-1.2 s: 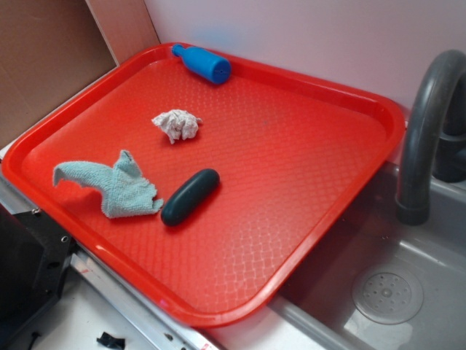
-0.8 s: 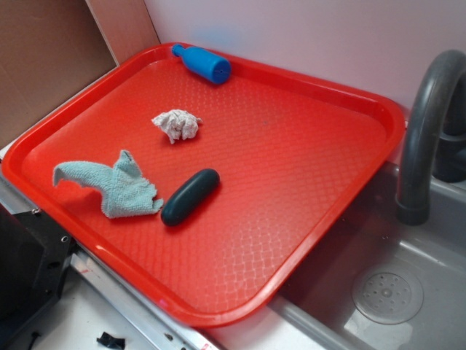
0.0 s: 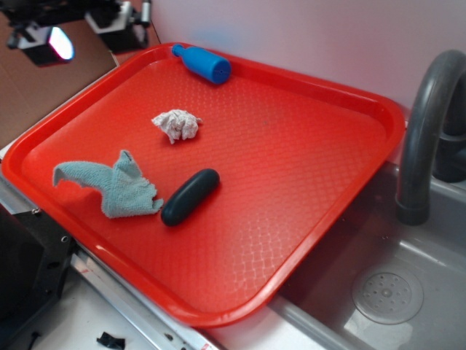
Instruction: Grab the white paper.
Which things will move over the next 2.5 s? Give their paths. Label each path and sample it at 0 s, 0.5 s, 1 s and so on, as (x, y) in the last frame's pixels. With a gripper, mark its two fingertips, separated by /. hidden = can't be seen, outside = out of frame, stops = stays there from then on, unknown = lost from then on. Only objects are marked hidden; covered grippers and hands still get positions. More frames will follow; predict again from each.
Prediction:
crumpled white paper: (177, 125) (179, 124) (181, 124) (162, 108) (130, 82) (79, 41)
robot's right gripper: (69, 55)/(129, 43) (136, 102)/(187, 97) (162, 131)/(210, 130) (175, 133)/(203, 133) (144, 94)/(165, 97) (69, 24)/(84, 27)

